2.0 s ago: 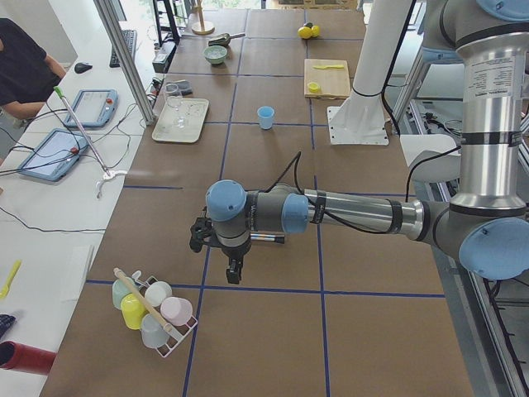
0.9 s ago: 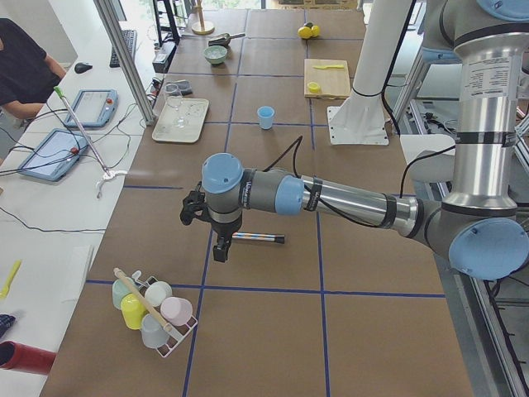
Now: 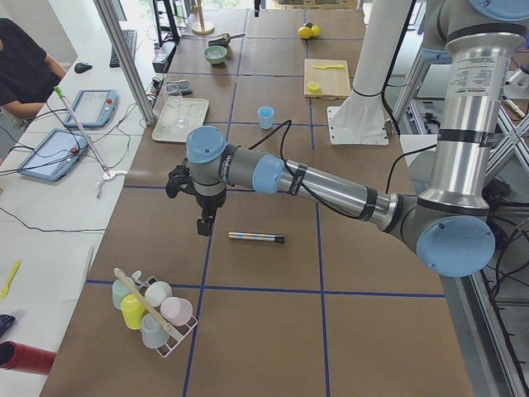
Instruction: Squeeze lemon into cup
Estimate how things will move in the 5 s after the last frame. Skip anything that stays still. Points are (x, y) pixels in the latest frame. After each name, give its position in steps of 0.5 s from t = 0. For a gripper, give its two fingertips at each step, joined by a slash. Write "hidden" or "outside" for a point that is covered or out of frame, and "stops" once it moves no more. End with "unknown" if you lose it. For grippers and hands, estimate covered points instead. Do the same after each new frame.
robot's left gripper: (208, 234)/(219, 209) (208, 223)/(217, 199) (214, 217)/(221, 194) (212, 225)/(219, 202) (209, 230)/(216, 208) stops
robot's right gripper: (257, 19)/(257, 14) (265, 38)/(267, 32) (280, 56)/(282, 49) (298, 75)/(300, 68) (308, 86)/(309, 77) (308, 91)/(310, 82) (309, 90)/(311, 81) (312, 91)/(313, 83) stops

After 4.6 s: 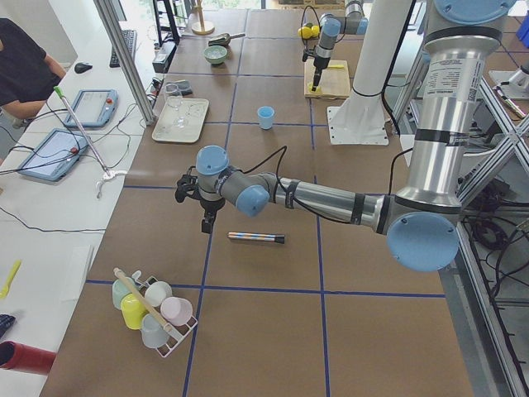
yellow lemon slice: (313, 85) (313, 86) (313, 86) (313, 86) (308, 82) (304, 79) (296, 81) (286, 89) (278, 96) (271, 100) (267, 104)
robot's right gripper: (313, 92)/(314, 84) (313, 92)/(314, 86) (313, 90)/(314, 85) (312, 88)/(313, 84) (311, 85)/(312, 81) (305, 80)/(306, 77) (296, 79)/(299, 76) (286, 89)/(289, 85) (275, 97)/(278, 93) (267, 104)/(271, 99) (261, 109)/(265, 105)

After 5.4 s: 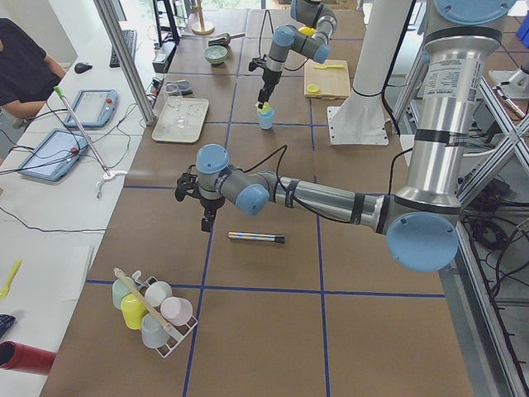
steel muddler with black tip: (256, 237) (256, 237) (256, 237) (256, 237) (256, 237) (256, 237) (246, 228) (228, 211) (209, 194) (207, 157) (210, 111)
robot's left gripper: (208, 229)/(216, 207) (210, 230)/(217, 207) (225, 233)/(229, 212) (235, 241)/(238, 220) (244, 247)/(246, 227) (245, 247)/(247, 228) (246, 241)/(247, 235) (234, 223)/(236, 216) (197, 193)/(199, 188) (179, 144)/(183, 140) (191, 99)/(194, 95)
robot's right gripper: (260, 110)/(265, 105) (260, 108)/(267, 101) (257, 92)/(262, 83) (245, 68)/(248, 58) (237, 52)/(240, 43) (236, 50)/(238, 41) (235, 47)/(237, 38) (234, 43)/(236, 34) (238, 32)/(239, 23) (247, 22)/(247, 15) (253, 16)/(253, 9)

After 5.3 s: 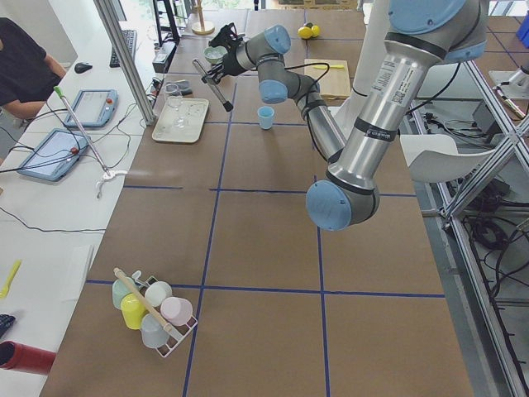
steel muddler with black tip: (212, 85) (224, 77) (235, 69) (243, 74) (250, 79) (257, 84) (257, 89) (258, 93) (259, 97) (260, 99) (260, 89)
robot's left gripper: (203, 81)/(206, 77) (214, 71)/(216, 66) (226, 66)/(229, 60) (235, 75)/(237, 70) (247, 76)/(250, 71) (251, 82)/(254, 77) (251, 86)/(253, 82) (251, 88)/(253, 84) (253, 95)/(255, 91) stops
robot's right gripper: (256, 13)/(256, 6) (261, 8)/(260, 1) (262, 5)/outside (261, 2)/outside stops

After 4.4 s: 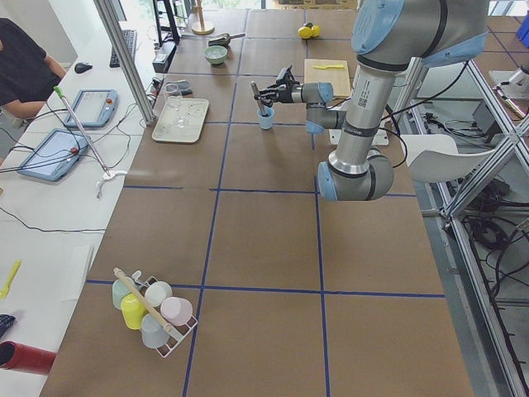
steel muddler with black tip: (260, 101) (260, 90) (260, 79) (260, 72) (258, 84) (255, 96) (254, 111) (253, 136) (253, 161) (254, 188) (255, 219)
robot's left gripper: (254, 98)/(256, 94) (254, 96)/(256, 92) (255, 78)/(258, 74) (247, 63)/(251, 59) (237, 78)/(240, 75) (240, 90)/(244, 87) (249, 103)/(253, 100) (261, 117)/(264, 113) (248, 149)/(250, 143) (243, 198)/(244, 192) (245, 224)/(246, 219)

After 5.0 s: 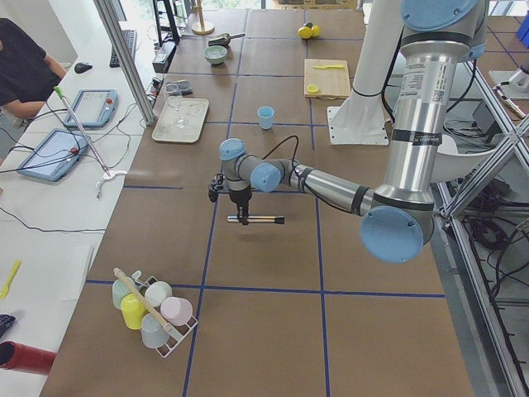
robot's left gripper: (245, 224)/(246, 219) (241, 227)/(242, 222) (239, 228)/(240, 222) (239, 230)/(241, 217) (235, 221)/(238, 204) (222, 188)/(226, 170) (203, 178)/(210, 160) (196, 227)/(209, 206) (217, 291)/(229, 263) (223, 301)/(234, 272) (219, 298)/(230, 269)

